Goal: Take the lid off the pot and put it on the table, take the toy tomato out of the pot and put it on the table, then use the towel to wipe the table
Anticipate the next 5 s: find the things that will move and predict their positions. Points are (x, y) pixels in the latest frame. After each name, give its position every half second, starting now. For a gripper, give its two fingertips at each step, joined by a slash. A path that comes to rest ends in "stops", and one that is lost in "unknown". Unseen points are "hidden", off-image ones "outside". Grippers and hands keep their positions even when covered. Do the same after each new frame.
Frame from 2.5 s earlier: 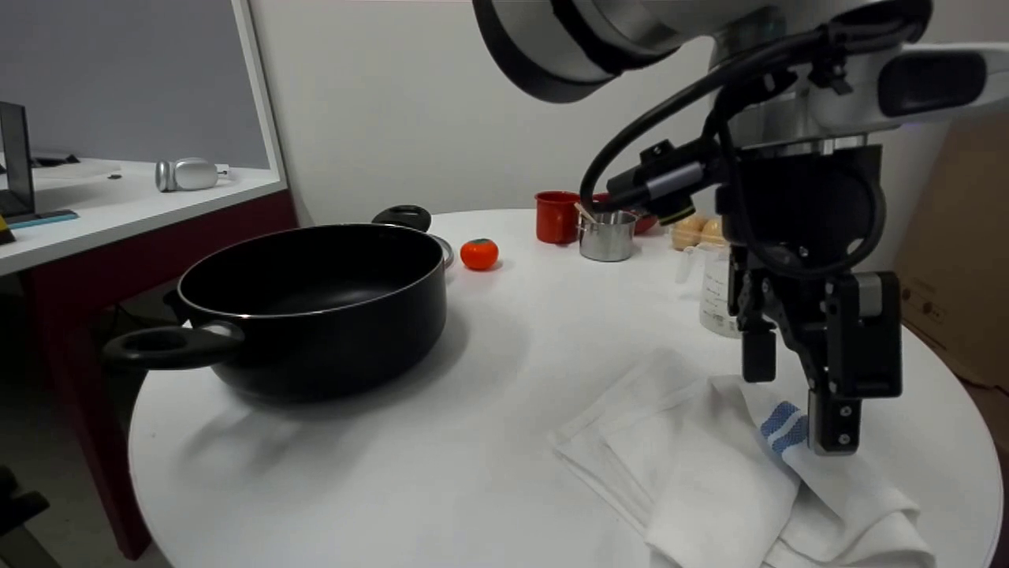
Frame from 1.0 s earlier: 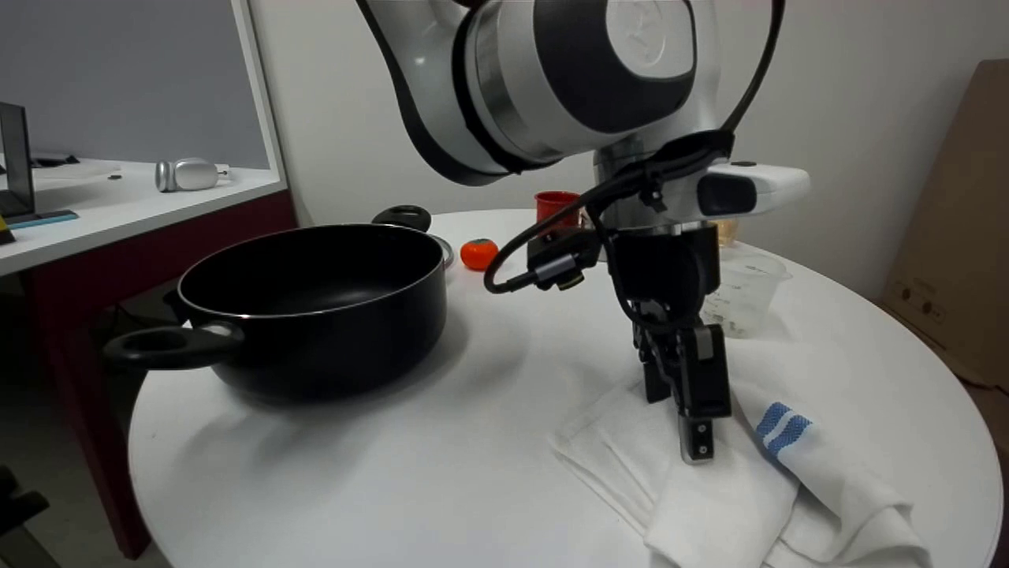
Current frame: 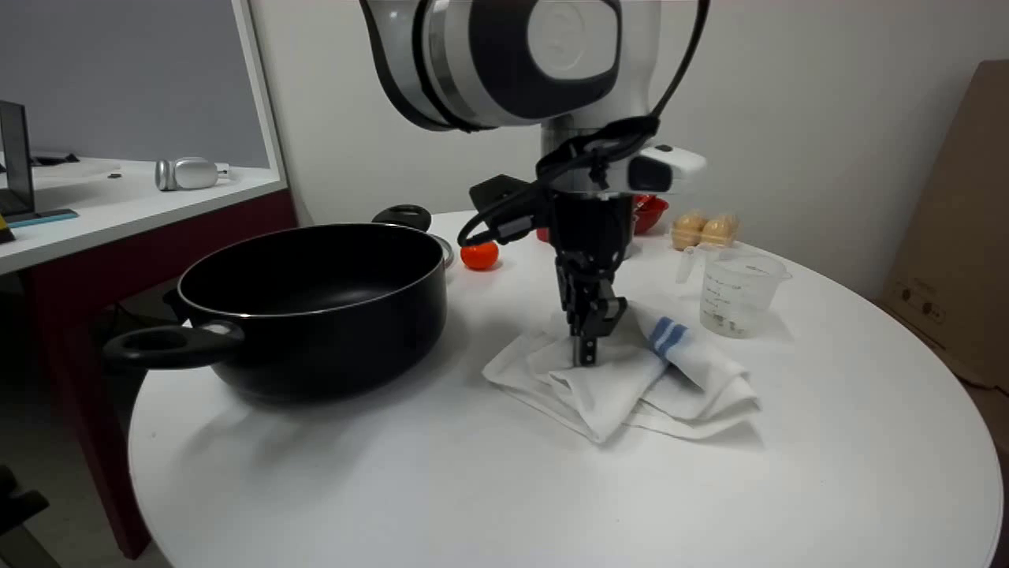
white towel with blue stripes: (624, 374) (528, 313) (538, 328) (608, 400) (602, 472) (556, 499) (563, 498) (580, 510) stops
gripper: (586, 367)/(581, 361) (489, 319)/(484, 314) (499, 331)/(494, 325) (564, 393)/(559, 383) (558, 451)/(555, 438) (503, 469)/(503, 454) (529, 470)/(529, 455) (554, 492)/(551, 454) (563, 474)/(552, 389) (552, 490)/(547, 418) (553, 462)/(552, 453)

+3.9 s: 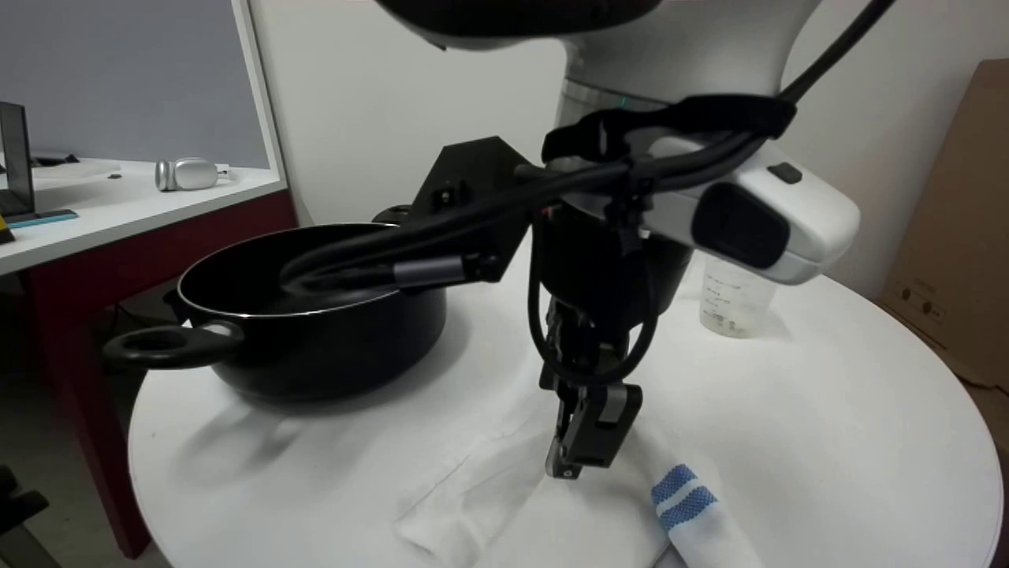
white towel with blue stripes: (577, 505) (577, 505) (577, 505) (577, 505) (577, 505) (577, 504) (575, 503) (568, 505) (582, 510) (614, 516) (629, 492)
gripper: (562, 475)/(552, 397) (555, 488)/(547, 409) (554, 470)/(552, 452) (530, 456)/(524, 425) (504, 491)/(490, 410) (593, 456)/(549, 384) (613, 450)/(561, 395) (598, 462)/(559, 419) (583, 464)/(573, 451) (614, 470)/(612, 467) (680, 458)/(677, 454)

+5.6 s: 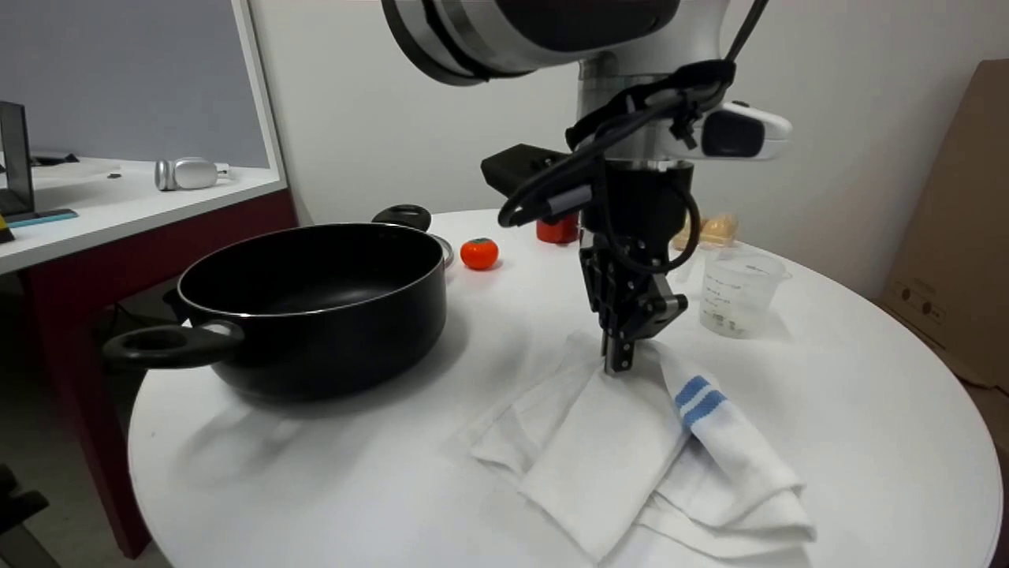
white towel with blue stripes: (637, 447) (619, 373) (586, 330) (551, 294) (535, 297) (520, 303) (572, 343) (630, 387) (509, 319) (487, 300) (537, 331)
large black pot: (304, 309) (304, 309) (304, 309) (304, 309) (304, 309) (304, 309) (304, 309) (304, 309) (297, 308) (282, 306) (282, 306)
gripper: (617, 374)/(615, 372) (596, 310)/(594, 308) (585, 272)/(583, 272) (523, 274)/(521, 274) (465, 283)/(463, 283) (472, 293)/(470, 292) (572, 337)/(569, 336) (582, 356)/(579, 354) (444, 299)/(442, 298) (426, 297)/(424, 296) (495, 323)/(493, 322)

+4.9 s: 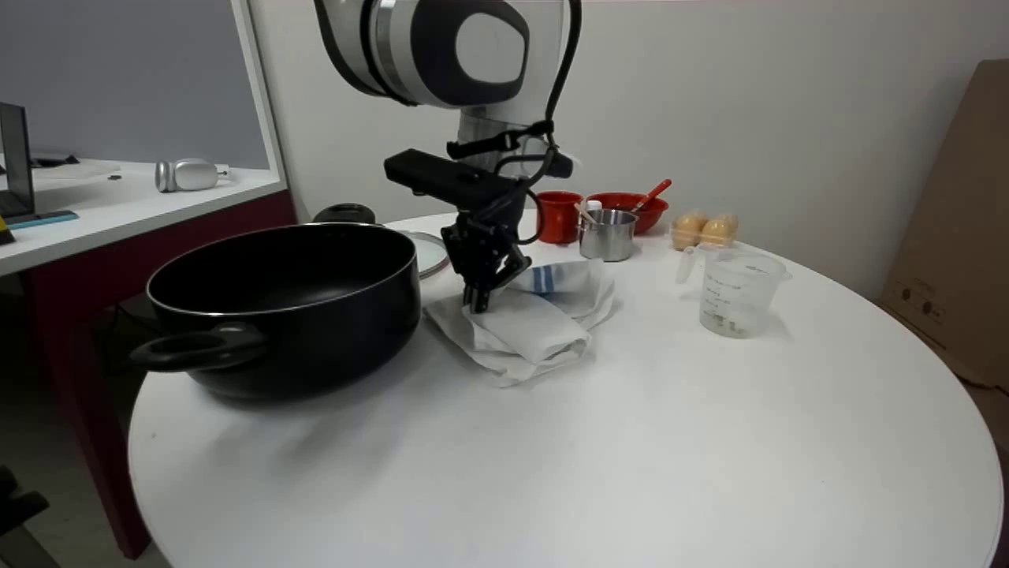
white towel with blue stripes: (523, 320) (573, 359) (622, 398) (618, 412) (469, 354) (474, 356) (554, 386) (642, 430) (586, 430) (492, 406) (555, 451)
large black pot: (282, 306) (282, 306) (282, 306) (281, 306) (258, 305) (235, 305) stops
gripper: (476, 315)/(474, 314) (570, 348)/(567, 347) (647, 386)/(644, 383) (549, 358)/(546, 356) (407, 320)/(405, 319) (422, 328)/(420, 327) (493, 341)/(492, 339) (600, 350)/(598, 348) (540, 364)/(538, 361) (446, 354)/(444, 352) (493, 364)/(491, 362)

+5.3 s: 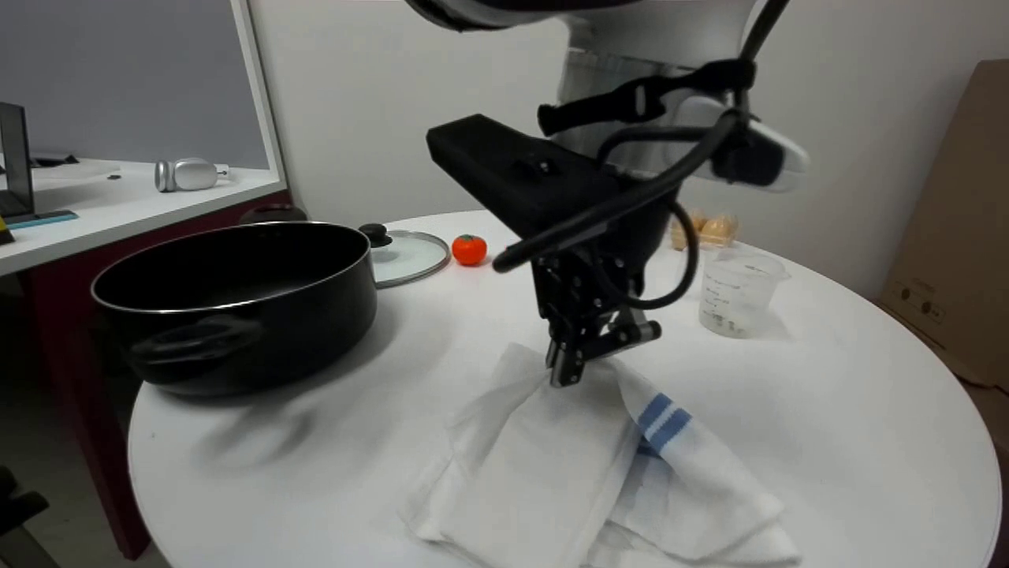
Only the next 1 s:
white towel with blue stripes: (594, 478) (622, 493) (615, 497)
gripper: (564, 388)/(562, 384) (606, 397)/(596, 385) (487, 303)/(450, 272)

